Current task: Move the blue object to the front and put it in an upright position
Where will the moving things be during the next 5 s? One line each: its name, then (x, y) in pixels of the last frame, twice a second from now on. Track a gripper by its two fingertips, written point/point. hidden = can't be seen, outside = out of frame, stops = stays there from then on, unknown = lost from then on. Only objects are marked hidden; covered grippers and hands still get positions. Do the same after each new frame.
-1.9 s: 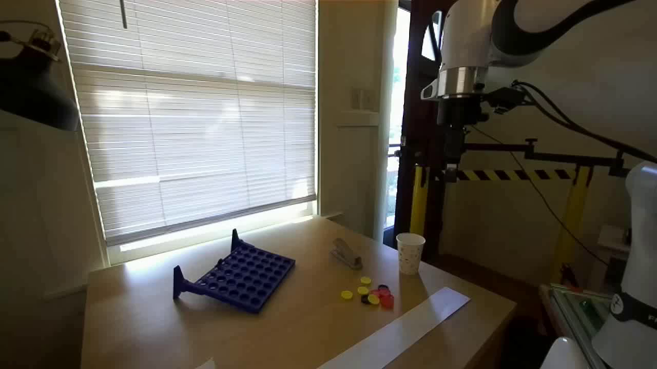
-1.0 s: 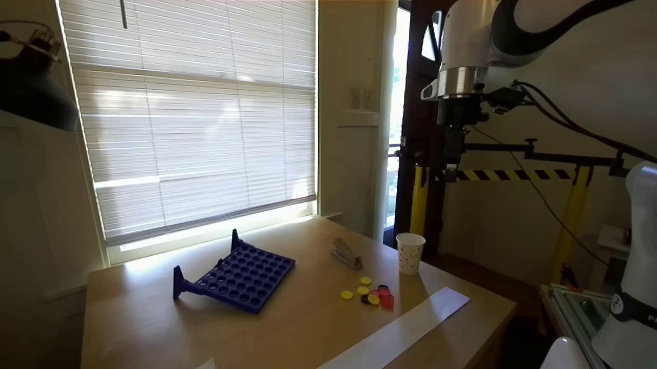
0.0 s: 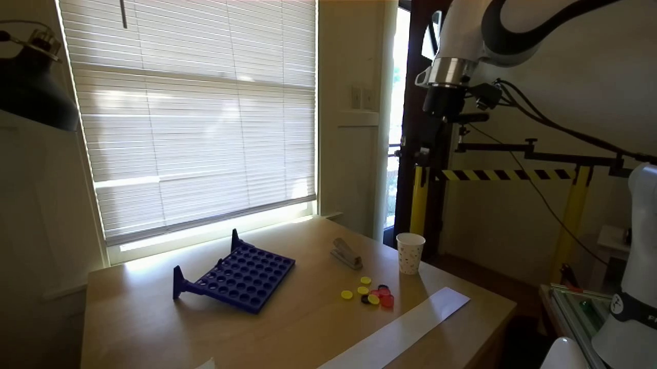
gripper: (428, 162)/(421, 165) (397, 150)/(385, 151) (373, 164)/(360, 167) (364, 174)/(350, 178) (363, 174)/(349, 178) (353, 166)/(345, 171) (342, 174)/(340, 180) (324, 192)/(324, 196) (317, 199)/(316, 204) (313, 201)/(312, 206) (303, 213)/(302, 219)

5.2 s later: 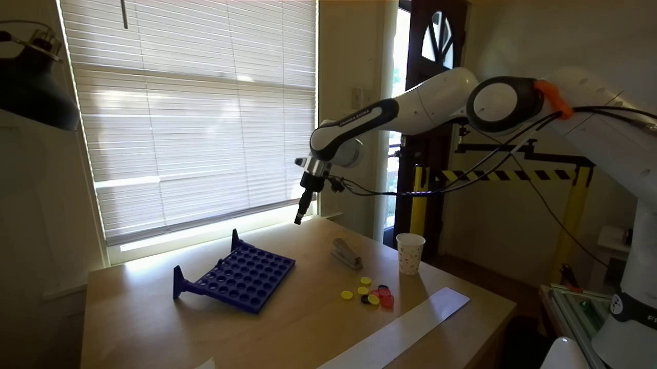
blue Connect Four grid: (240, 276) (240, 276) (240, 276) (240, 276) (240, 276) (240, 276) (239, 277) (238, 278) (237, 279) (242, 278) (255, 277)
gripper: (301, 217)/(299, 224) (294, 231)/(292, 238) (292, 240)/(288, 246) (289, 248)/(285, 254) (286, 255)/(281, 260) (284, 259)/(278, 265) (286, 261)/(281, 266) (278, 255)/(272, 262) (276, 259)/(273, 263) (283, 260)/(283, 261) (295, 259)/(294, 259)

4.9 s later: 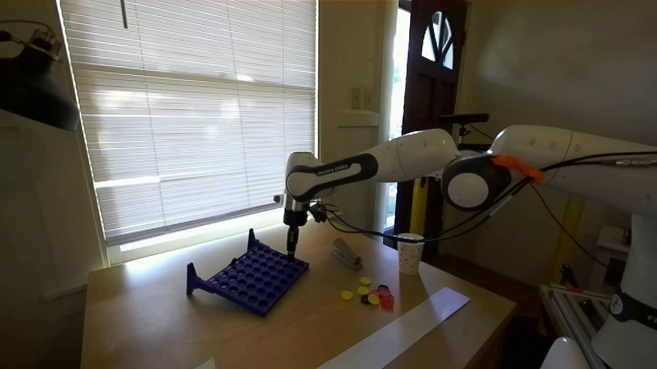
gripper: (293, 259)/(293, 259) (302, 260)/(302, 261) (293, 242)/(292, 247) (300, 232)/(296, 237) (304, 244)/(300, 246) (305, 256)/(301, 258) (302, 261)/(297, 261) (300, 261)/(294, 262) (298, 263)/(291, 260) (297, 266)/(292, 264) (295, 266)/(292, 265)

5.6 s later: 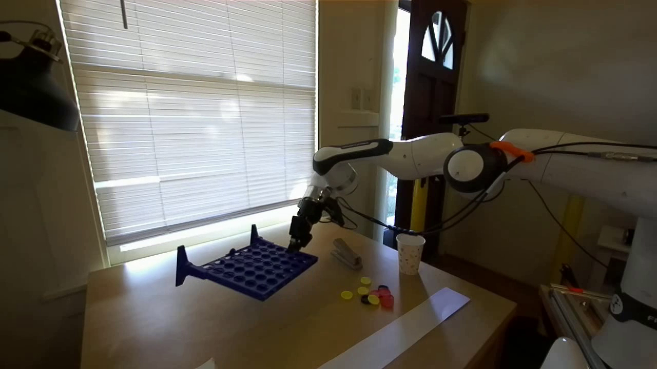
blue Connect Four grid: (250, 268) (274, 269) (298, 271) (322, 273) (342, 279) (344, 283) (345, 284) (347, 286) (349, 285) (355, 288) (365, 291)
white paper strip: (397, 333) (397, 333) (397, 333) (397, 333) (397, 333) (397, 333) (397, 333) (401, 333) (404, 332) (411, 331) (421, 330)
gripper: (295, 257)/(293, 254) (319, 249)/(315, 245) (345, 243)/(340, 240) (364, 238)/(358, 236) (375, 241)/(369, 241) (376, 243)/(370, 243) (377, 243)/(371, 243) (379, 243)/(373, 243) (380, 240)/(374, 241) (383, 238)/(376, 239) (390, 245)/(383, 246)

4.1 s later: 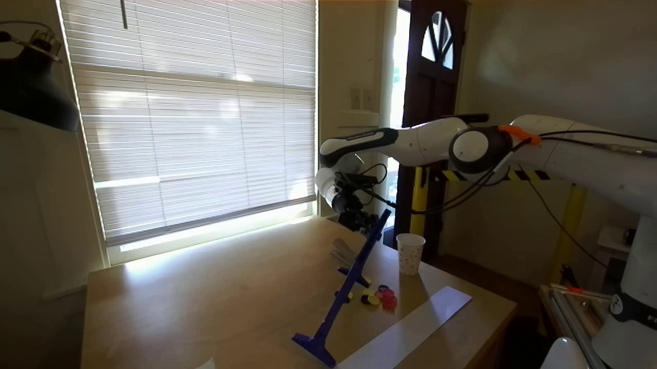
blue Connect Four grid: (349, 285) (357, 289) (369, 292) (373, 291) (365, 286) stops
white paper strip: (404, 332) (414, 331) (424, 329) (428, 328) stops
pile of colored game discs: (380, 297) (380, 297) (382, 298) (383, 298) (389, 300) (392, 301) stops
gripper: (381, 239)/(374, 240) (384, 240)/(378, 241) (391, 245)/(384, 246) (394, 245)/(385, 247) (400, 241)/(380, 247) (403, 239)/(382, 248) (395, 232)/(379, 242) (374, 224)/(363, 231) (344, 217)/(336, 225) (319, 204)/(311, 211) (304, 193)/(295, 198)

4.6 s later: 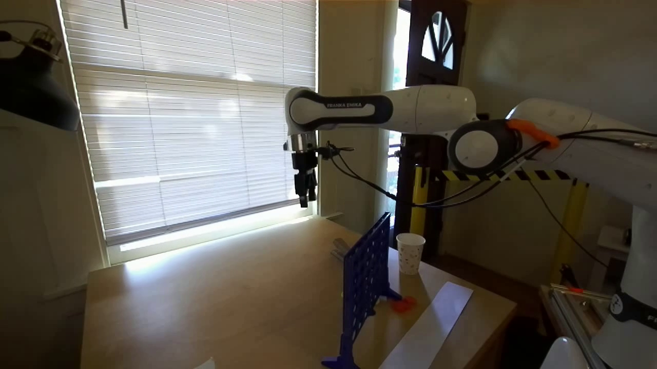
gripper: (315, 201)/(307, 208) (301, 191)/(293, 196) (300, 190)/(291, 195) (297, 200)/(287, 206) (292, 205)/(282, 212) (287, 205)/(276, 212) (288, 214)/(277, 221) (280, 223)/(265, 228) (268, 214)/(249, 221) (274, 196)/(252, 202) (287, 174)/(266, 180)

